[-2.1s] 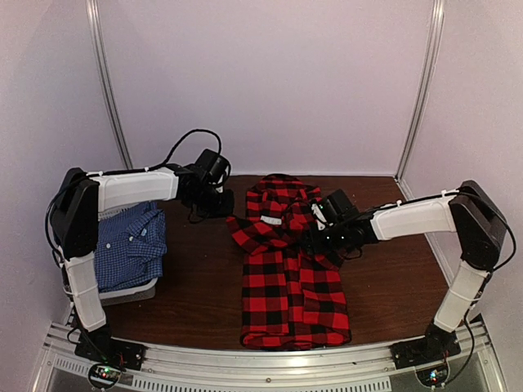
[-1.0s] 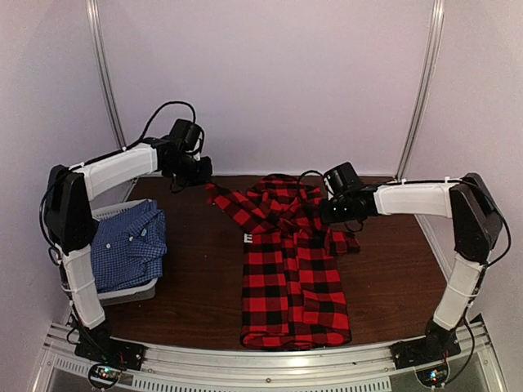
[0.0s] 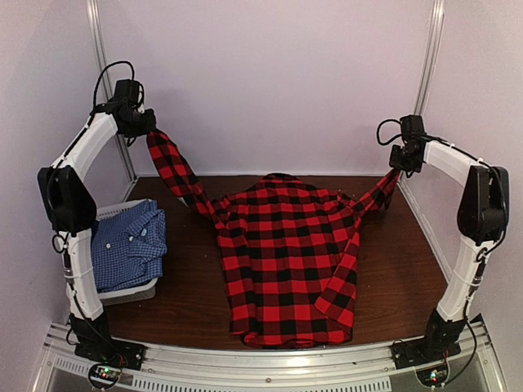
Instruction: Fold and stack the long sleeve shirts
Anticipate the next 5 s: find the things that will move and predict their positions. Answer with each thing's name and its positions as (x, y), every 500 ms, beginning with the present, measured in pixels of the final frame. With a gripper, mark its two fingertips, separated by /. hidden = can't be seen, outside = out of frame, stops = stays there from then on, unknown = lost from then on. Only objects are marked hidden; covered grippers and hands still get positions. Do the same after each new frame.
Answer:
red and black plaid shirt: (280, 247) (280, 247) (280, 247) (283, 251) (284, 253) stops
robot's left gripper: (149, 128)/(150, 128) (150, 123)/(151, 123) (151, 125)/(152, 125) (174, 160)/(176, 160) (188, 175)/(209, 174) (231, 229)/(250, 224) (219, 264)/(239, 260) (211, 264)/(231, 261) (207, 263)/(228, 262) (204, 263)/(225, 262) (204, 253)/(228, 253)
robot's right gripper: (402, 163)/(402, 163) (404, 165)/(406, 165) (403, 168)/(409, 170) (378, 176)/(397, 179) (326, 225)/(348, 222) (306, 283)/(327, 275) (308, 297)/(328, 289) (318, 302)/(330, 297) (349, 301)/(351, 300) (360, 305)/(376, 304) (363, 255)/(386, 260)

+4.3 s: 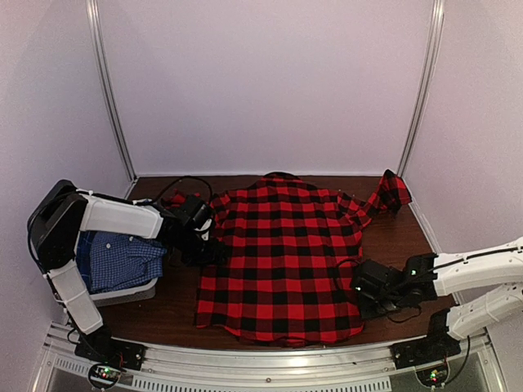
robot's left gripper: (205, 263)/(226, 262) (203, 263)/(225, 262) (209, 238)/(234, 237) (214, 224)/(239, 223) (215, 221)/(239, 220) (217, 216)/(241, 214) (217, 216)/(241, 213) (217, 215)/(241, 213) (217, 215)/(241, 213) (217, 213)/(241, 211) (218, 209)/(242, 206)
robot's right gripper: (363, 308)/(366, 307) (358, 283)/(380, 284) (370, 227)/(391, 234) (398, 187)/(414, 202) (406, 180)/(417, 197) (402, 179)/(406, 187) (398, 184)/(401, 188) (387, 185)/(398, 197) (386, 199)/(395, 212) (391, 200)/(397, 211) (393, 201)/(395, 203)

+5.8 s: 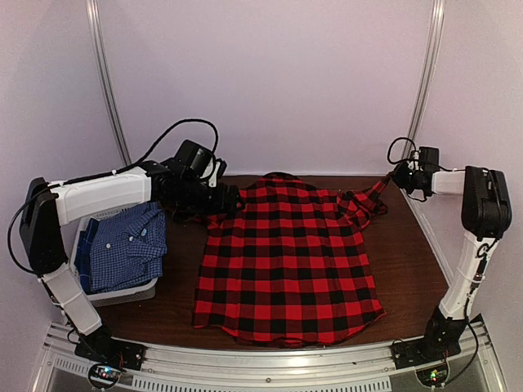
robot's left gripper: (220, 209)/(244, 207) (235, 193)/(257, 193) (265, 154)/(285, 162) (275, 140)/(293, 154) (296, 152)/(307, 175) (305, 172)/(312, 195) (310, 179)/(314, 191) (308, 181)/(308, 182) (247, 169)/(248, 169) (220, 177)/(220, 177) (205, 164)/(205, 164)
robot's right gripper: (389, 174)/(389, 174) (362, 137)/(362, 137) (350, 134)/(350, 134) (335, 142)/(335, 142) (317, 171)/(317, 171) (316, 180)/(316, 180) (315, 182)/(315, 182) (318, 180)/(325, 176) (340, 191)/(361, 192) (344, 235)/(366, 238) (347, 274)/(370, 277)

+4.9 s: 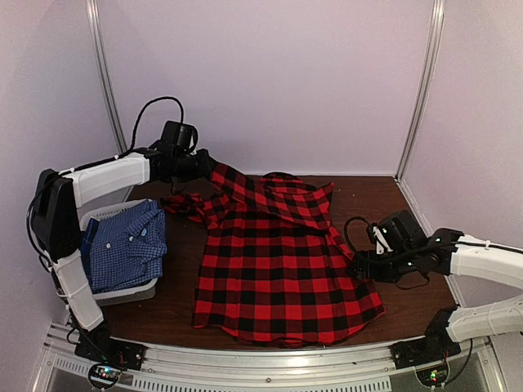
red and black plaid shirt: (277, 258) (271, 256) (268, 254) (265, 252) (262, 252) (262, 255) (262, 256) (261, 258) (262, 260) stops
robot's left gripper: (207, 167)/(208, 167) (199, 160)/(200, 160) (200, 154)/(200, 154) (206, 129)/(206, 129) (203, 118)/(203, 118) (207, 140)/(208, 140) (211, 147)/(212, 147) (200, 157)/(201, 157) (192, 188)/(193, 188) (200, 186)/(201, 186) (259, 196)/(260, 196)
robot's right gripper: (347, 271)/(369, 274) (356, 294)/(378, 295) (351, 312)/(362, 309) (329, 305)/(329, 305) (292, 312)/(292, 312) (296, 318)/(296, 318) (302, 323)/(302, 323) (298, 324)/(307, 320) (319, 222)/(333, 225) (311, 210)/(321, 213) (324, 211)/(333, 215)

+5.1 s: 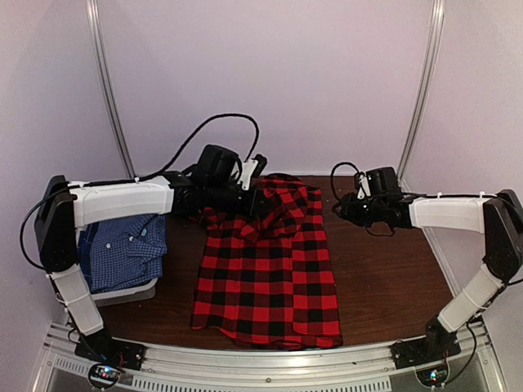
robot's left gripper: (270, 206)/(271, 206) (304, 250)/(304, 250) (314, 266)/(314, 266) (321, 283)/(321, 283) (323, 292)/(323, 292) (323, 294)/(323, 295) (325, 293)/(326, 293) (321, 288)/(331, 300) (287, 250)/(302, 255) (245, 247)/(262, 249) (246, 240)/(263, 242)
robot's right gripper: (332, 209)/(340, 213) (341, 213)/(350, 217) (342, 214)/(351, 218) (345, 213)/(354, 217) (345, 218)/(354, 222) (345, 220)/(354, 224) (345, 219)/(354, 223) (342, 221)/(352, 226) (326, 237)/(338, 241) (317, 240)/(328, 243) (321, 237)/(330, 239)

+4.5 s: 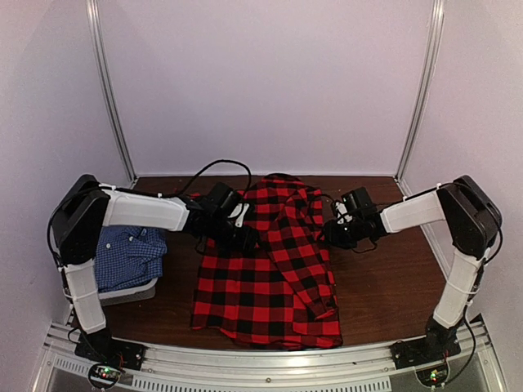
robot's left gripper: (245, 247)/(262, 248) (248, 238)/(265, 240) (289, 203)/(297, 204) (281, 205)/(288, 205) (280, 193)/(286, 192) (297, 197)/(302, 197) (295, 217)/(300, 217) stops
robot's right gripper: (317, 240)/(327, 242) (322, 237)/(331, 239) (320, 215)/(328, 217) (326, 210)/(333, 212) (325, 216)/(333, 218) (325, 217)/(333, 219) (326, 220)/(334, 221) (318, 235)/(326, 235) (315, 266)/(323, 265) (317, 270)/(327, 269) (319, 271)/(324, 270)

